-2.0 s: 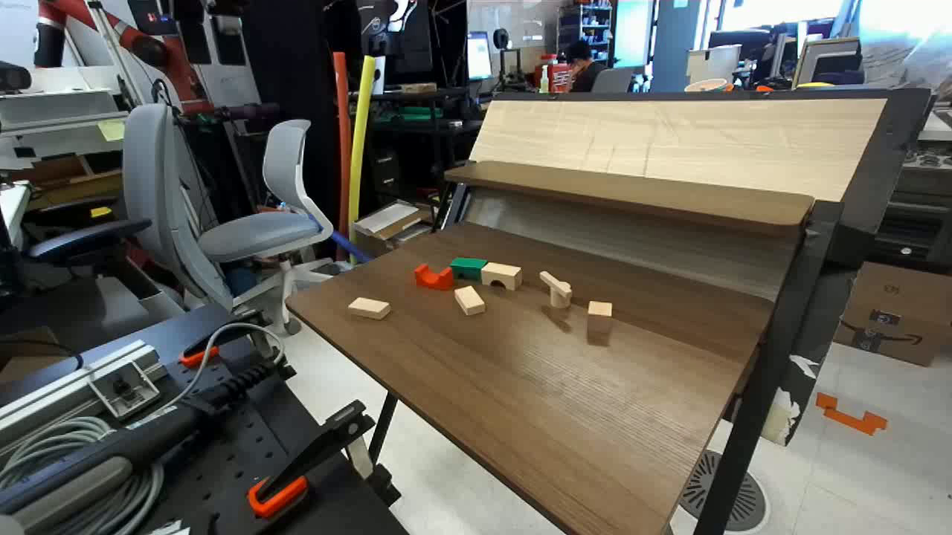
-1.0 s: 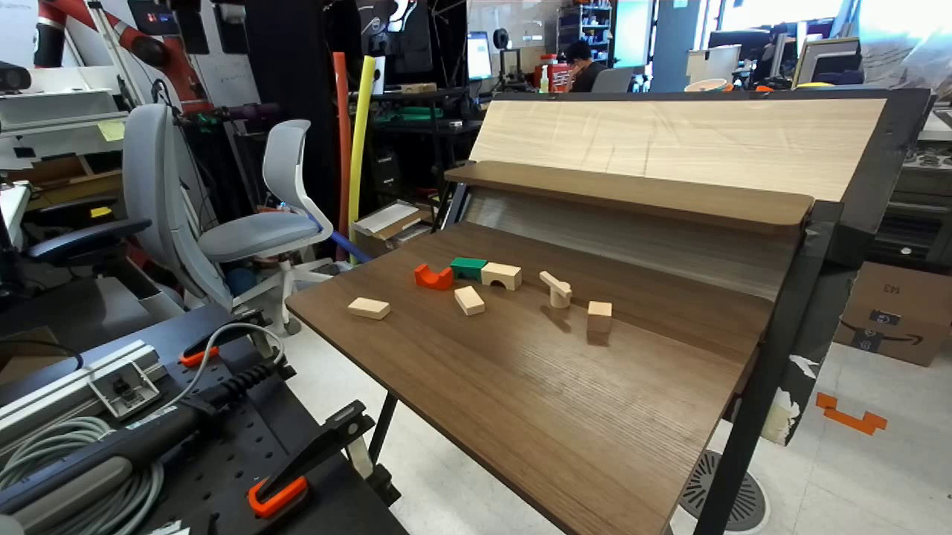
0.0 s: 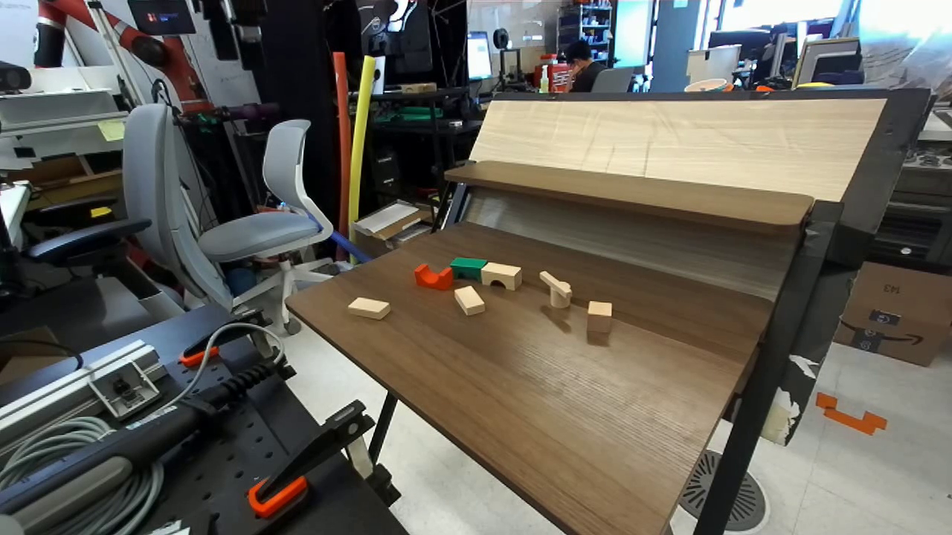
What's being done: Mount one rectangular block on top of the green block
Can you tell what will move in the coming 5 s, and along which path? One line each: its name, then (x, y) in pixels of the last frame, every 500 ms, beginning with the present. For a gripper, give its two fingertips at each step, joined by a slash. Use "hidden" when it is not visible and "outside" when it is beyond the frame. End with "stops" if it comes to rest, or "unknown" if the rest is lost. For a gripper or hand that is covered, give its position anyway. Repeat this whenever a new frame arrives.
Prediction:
natural wooden arch block: (501, 276) (501, 276) (501, 276) (501, 276) (501, 276) (501, 276) (501, 276) (501, 276) (502, 274) (505, 254) (491, 234)
gripper: (257, 66)/(233, 58) (361, 109)/(351, 90) (450, 156)/(453, 126) (506, 212)/(524, 178) (497, 261)/(532, 234) (480, 267)/(516, 247) (489, 274)/(521, 254) (491, 288)/(517, 268) (503, 284)/(512, 276) (507, 264)/(514, 255) (494, 245)/(499, 236)

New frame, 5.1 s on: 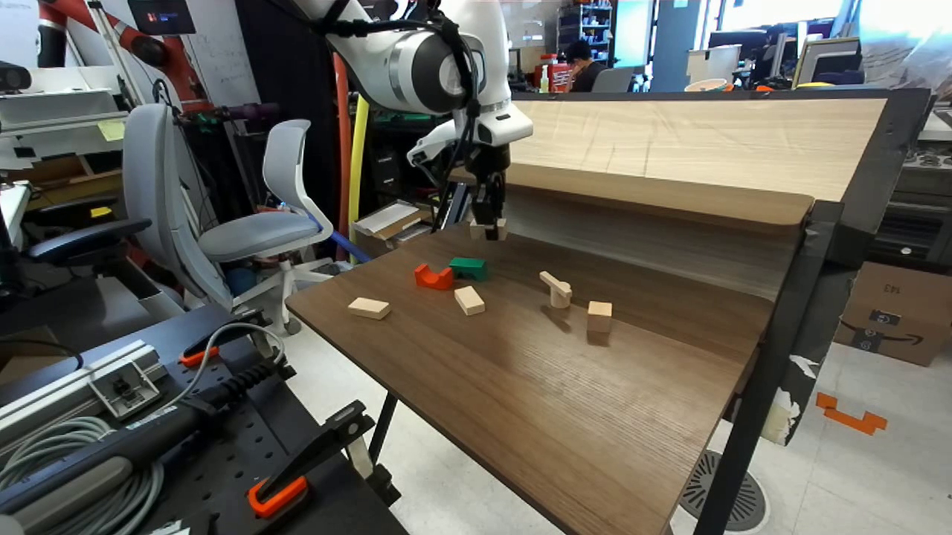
natural wooden arch block: (488, 229) (482, 234) (477, 239) (470, 249) stops
gripper: (492, 238)/(496, 230) (487, 236)/(490, 228) (482, 249)/(485, 240) (472, 262)/(476, 253) stops

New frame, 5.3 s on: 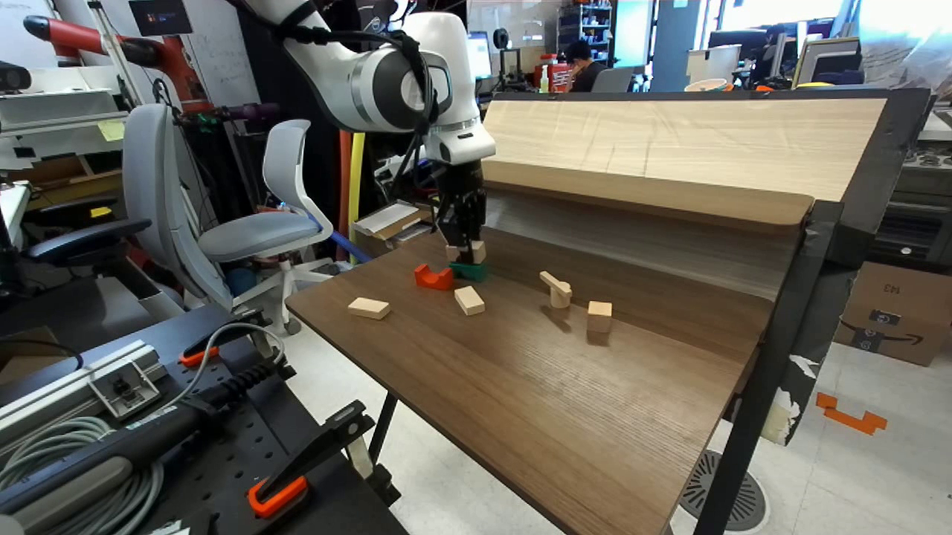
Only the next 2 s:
gripper: (468, 261)/(475, 252) (466, 263)/(473, 255) (464, 264)/(475, 251) (451, 224)/(470, 202) (443, 202)/(463, 181)

